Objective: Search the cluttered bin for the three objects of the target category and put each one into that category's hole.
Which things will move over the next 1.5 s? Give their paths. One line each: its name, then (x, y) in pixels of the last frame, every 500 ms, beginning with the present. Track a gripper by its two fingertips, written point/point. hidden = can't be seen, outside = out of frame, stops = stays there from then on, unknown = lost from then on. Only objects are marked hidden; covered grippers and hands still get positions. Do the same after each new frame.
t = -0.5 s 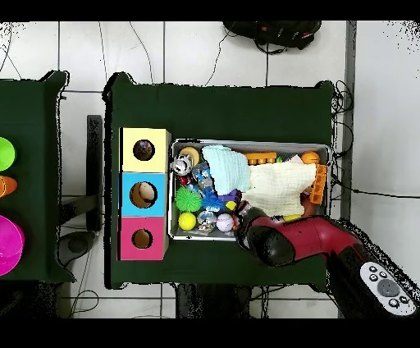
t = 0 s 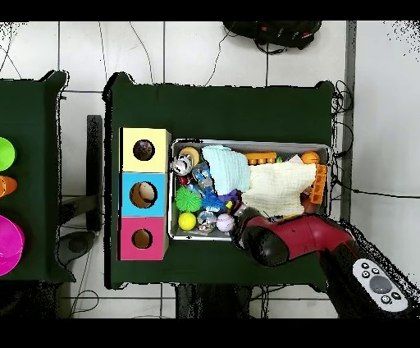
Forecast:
gripper: (237, 201)/(247, 208) (226, 211)/(237, 216) (226, 216)/(236, 220) (226, 221)/(237, 226)

